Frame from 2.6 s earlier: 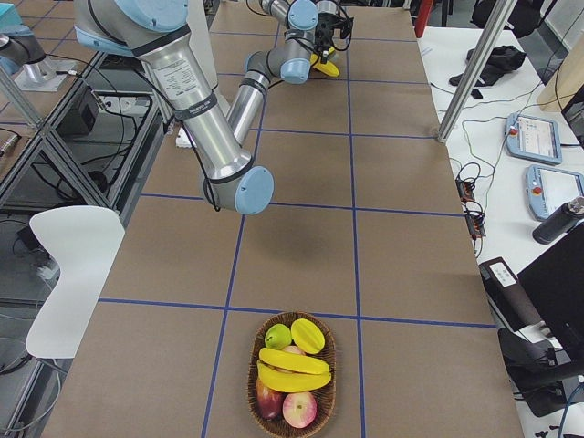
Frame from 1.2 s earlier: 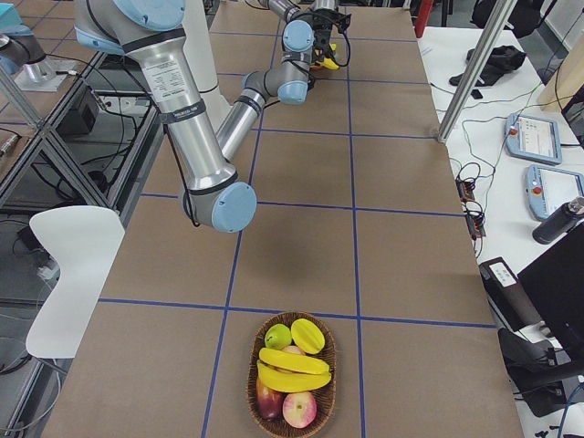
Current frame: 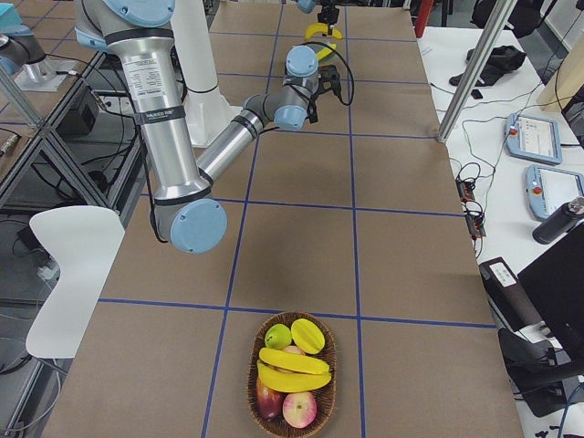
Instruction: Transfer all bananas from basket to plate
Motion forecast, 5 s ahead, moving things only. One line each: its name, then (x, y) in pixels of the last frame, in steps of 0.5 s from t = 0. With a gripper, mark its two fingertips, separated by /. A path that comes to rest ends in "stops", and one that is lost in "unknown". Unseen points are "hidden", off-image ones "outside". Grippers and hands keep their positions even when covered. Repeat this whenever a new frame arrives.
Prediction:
curved yellow banana: (323, 31) (323, 34) (324, 38) (324, 40) (323, 42) (322, 46) (320, 51) stops
robot's left gripper: (325, 37)/(330, 36) (324, 41)/(329, 40) (325, 43)/(329, 43) (326, 45)/(330, 44) (325, 44)/(331, 44) (324, 42)/(334, 41) (331, 33)/(340, 31) (347, 10)/(352, 8) outside outside outside
robot's right gripper: (306, 95)/(313, 118) (311, 107)/(316, 131) (311, 108)/(316, 132) (313, 113)/(317, 136) (314, 116)/(318, 140) (314, 117)/(318, 141) (322, 129)/(324, 153) (335, 169)/(337, 194) (339, 222)/(341, 250) (331, 276)/(334, 308) (320, 315)/(323, 349)

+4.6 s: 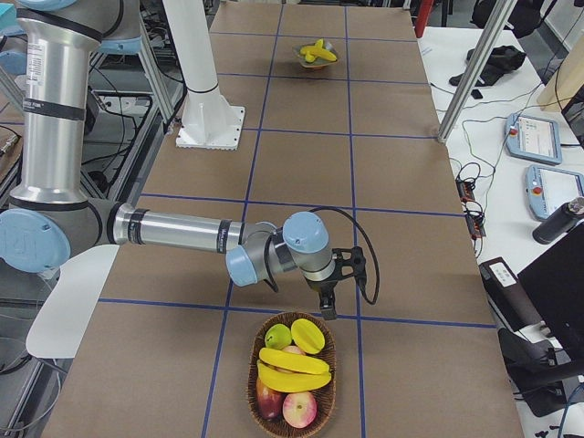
robot's right gripper: (329, 287)/(332, 319) (316, 321)/(318, 357) (309, 335)/(308, 370) (312, 336)/(311, 367) (311, 338)/(310, 367) (312, 336)/(312, 366) (312, 338)/(314, 368) (311, 342)/(313, 373) (309, 343)/(309, 374) (306, 347)/(306, 375) (307, 352)/(308, 369)

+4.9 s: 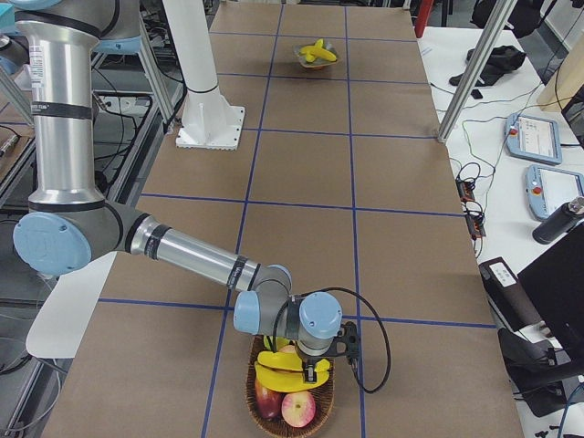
straight yellow banana: (293, 361) (300, 350) (306, 333) (315, 304) (328, 251) (335, 195) (335, 157) (330, 134) (325, 112) (323, 96) (324, 88)
robot's left gripper: outside outside outside outside outside outside (350, 19)/(351, 17) (343, 33)/(344, 28) (324, 46)/(321, 40) (307, 57)/(301, 49) (300, 64)/(294, 56)
robot's right gripper: (307, 348)/(308, 372) (313, 346)/(315, 361) (320, 330)/(322, 345) (332, 298)/(334, 314) (344, 246)/(344, 260) (352, 191)/(352, 202) (350, 146)/(350, 157) (341, 125)/(341, 135) (331, 107)/(331, 117) (331, 93)/(330, 102) (329, 83)/(327, 93)

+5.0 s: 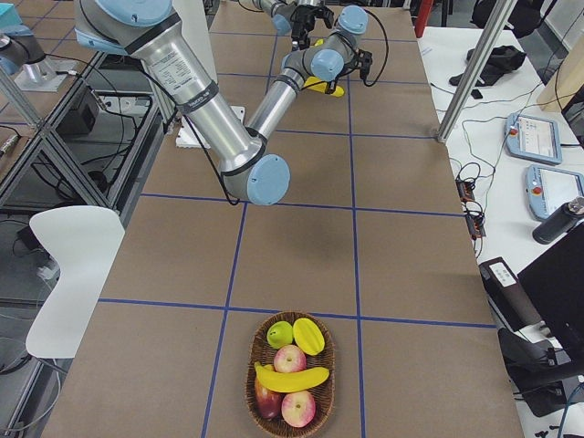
straight yellow banana: (324, 87) (322, 82) (321, 78) (319, 75) (318, 74) (317, 68) (317, 60) (316, 51) (321, 40) (328, 26) (328, 27)
robot's left gripper: (300, 65)/(294, 56) (303, 70)/(296, 62) (302, 73)/(296, 65) (302, 74)/(296, 66) (301, 74)/(295, 67) (296, 76)/(293, 72) (296, 74)/(293, 70) (304, 60)/(303, 57) (318, 39)/(318, 38) (324, 27)/(323, 28) (322, 34)/(321, 35)
robot's right gripper: (328, 83)/(327, 92) (327, 77)/(325, 87) (324, 74)/(323, 84) (322, 71)/(321, 80) (320, 69)/(320, 79) (321, 67)/(320, 80) (323, 60)/(322, 83) (329, 77)/(327, 101) (337, 102)/(334, 124) (339, 114)/(335, 136) (339, 121)/(335, 143)

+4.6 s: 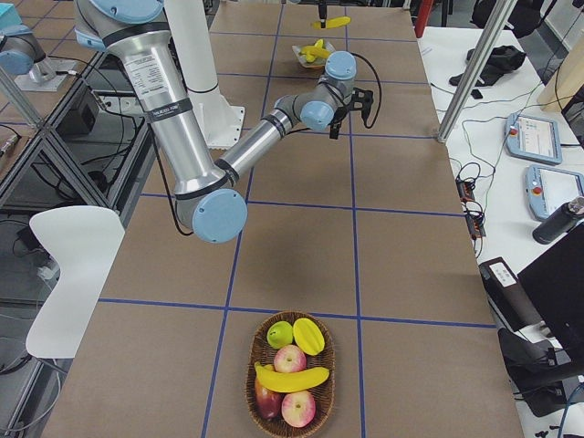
straight yellow banana: (330, 23) (328, 29) (325, 36) (322, 42) stops
robot's left gripper: (324, 29)/(323, 30) (321, 36)/(319, 38) (317, 42)/(315, 43) (315, 44)/(313, 46) (314, 46)/(312, 47) (314, 46)/(311, 48) (315, 45)/(310, 48) (316, 39)/(311, 41) (319, 34)/(315, 35) (332, 26)/(328, 28) (335, 25)/(332, 27)
robot's right gripper: (339, 117)/(335, 139) (339, 122)/(335, 144) (340, 124)/(335, 146) (340, 125)/(335, 147) (339, 125)/(335, 147) (340, 124)/(335, 146) (340, 122)/(335, 144) (340, 122)/(335, 144) (341, 128)/(336, 150) (346, 170)/(341, 194) (334, 239)/(328, 267)

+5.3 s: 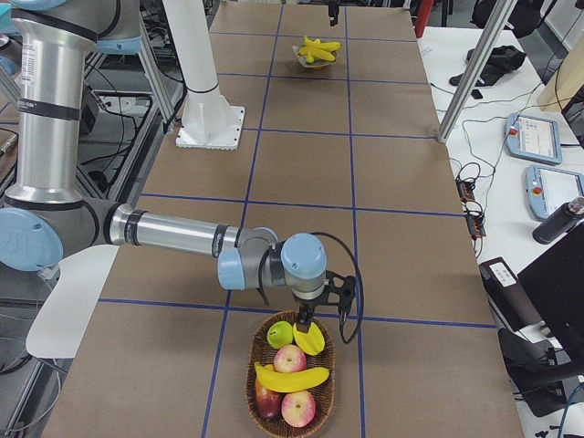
long yellow banana: (293, 380) (293, 380) (293, 380) (293, 380) (293, 380) (293, 380) (293, 380) (293, 380) (302, 372) (313, 364) (318, 360)
robot's right gripper: (317, 288)/(309, 320) (285, 341)/(273, 377) (265, 354)/(252, 390) (270, 357)/(257, 393) (274, 358)/(260, 393) (277, 360)/(263, 395) (277, 361)/(264, 394) (276, 361)/(264, 391) (275, 364)/(265, 387) (288, 360)/(283, 377) (308, 336)/(305, 353)

